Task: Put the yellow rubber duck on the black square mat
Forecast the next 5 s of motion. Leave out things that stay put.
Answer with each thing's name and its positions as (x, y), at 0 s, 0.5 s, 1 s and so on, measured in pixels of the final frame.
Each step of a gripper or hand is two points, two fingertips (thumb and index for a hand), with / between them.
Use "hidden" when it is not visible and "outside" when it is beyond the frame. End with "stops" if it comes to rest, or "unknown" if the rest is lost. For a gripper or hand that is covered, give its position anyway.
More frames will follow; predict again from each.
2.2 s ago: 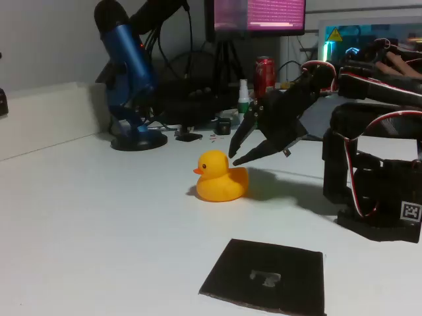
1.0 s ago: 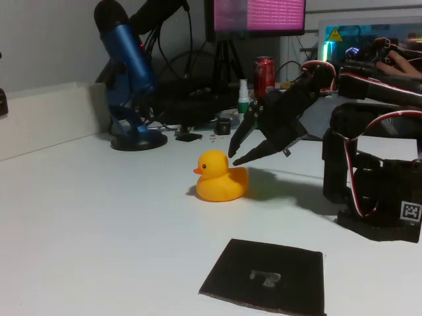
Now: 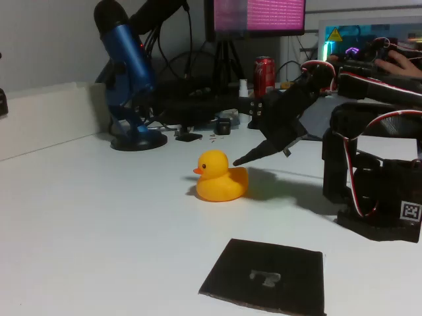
yellow rubber duck: (221, 178) (221, 178) (221, 178) (221, 178) (220, 178) (219, 177) (218, 177) (218, 177) (217, 172) (217, 167) (214, 152)
human hand on the left: (346, 69)/(329, 58) (349, 71)/(329, 65) (349, 72)/(328, 74) (341, 70)/(322, 68) (340, 72)/(316, 69) (339, 75)/(317, 72) (338, 75)/(319, 74) (338, 75)/(324, 77) (337, 71)/(324, 71) (336, 66)/(324, 66) (335, 60)/(326, 59)
human hand on the right: (390, 53)/(376, 61) (395, 61)/(380, 64) (394, 67)/(379, 76) (388, 49)/(375, 63) (399, 36)/(385, 56) (409, 31)/(396, 50) (409, 27)/(395, 49) (410, 29)/(396, 51) (406, 43)/(390, 64) (402, 58)/(385, 78) (396, 72)/(379, 86)
gripper: (233, 162)/(203, 125) (237, 167)/(204, 132) (236, 168)/(199, 139) (231, 170)/(193, 145) (233, 180)/(193, 159) (229, 183)/(189, 166) (228, 184)/(187, 167) (224, 184)/(203, 175) (223, 184)/(205, 175) (223, 183)/(207, 176) (211, 155)/(196, 144)

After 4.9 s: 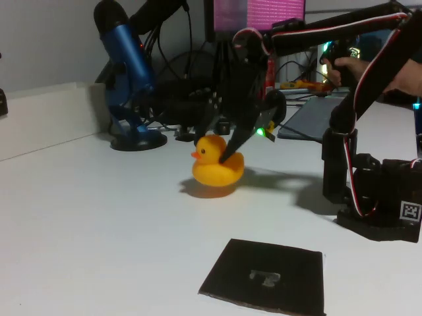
yellow rubber duck: (217, 163) (204, 114) (200, 94) (188, 109) (220, 149) (256, 183) (263, 201) (251, 223) (255, 226) (267, 227) (264, 227)
human hand on the left: (336, 63)/(324, 61) (336, 50)/(330, 48) (340, 46)/(332, 37) (353, 51)/(339, 40) (374, 58)/(356, 49) (382, 63)/(365, 58) outside outside outside outside outside
human hand on the right: (398, 69)/(381, 89) (389, 80)/(374, 80) (389, 85)/(375, 87) (389, 84)/(375, 86) outside outside outside outside outside outside outside
gripper: (215, 165)/(199, 155) (203, 111)/(191, 95) (203, 90)/(193, 73) (186, 105)/(172, 84) (233, 149)/(214, 133) (266, 182)/(248, 171) (279, 191)/(263, 182) (264, 221)/(246, 215) (266, 226)/(247, 221) (280, 226)/(262, 225) (271, 217)/(253, 214)

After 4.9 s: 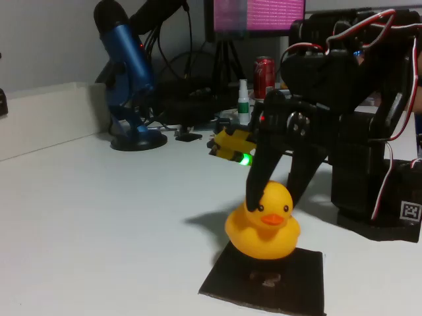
yellow rubber duck: (263, 223) (265, 238) (265, 242) (263, 244) stops
human hand on the left: outside outside outside outside outside outside (347, 45)/(329, 26) (340, 43)/(325, 24) (337, 41)/(325, 26) (337, 41)/(329, 35) (349, 47)/(343, 39)
human hand on the right: outside outside outside outside outside outside (396, 92)/(382, 104) (393, 92)/(380, 104) (389, 91)/(377, 104) (389, 91)/(376, 104) (373, 86)/(377, 98)
gripper: (274, 220)/(256, 218) (277, 239)/(258, 242) (275, 238)/(256, 241) (276, 233)/(222, 240) (276, 232)/(221, 240) (294, 187)/(240, 190) (250, 156)/(187, 135) (208, 111)/(160, 78) (225, 101)/(190, 70) (224, 104)/(215, 95) (246, 106)/(242, 99)

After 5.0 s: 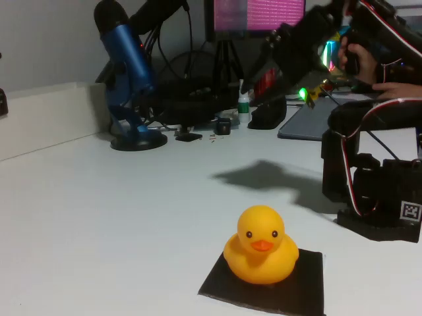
human hand on the right: (373, 86)/(377, 98) (382, 95)/(373, 104) outside outside outside outside outside outside outside outside outside
gripper: (246, 106)/(242, 99) (254, 157)/(250, 151) (245, 161)/(241, 154) stops

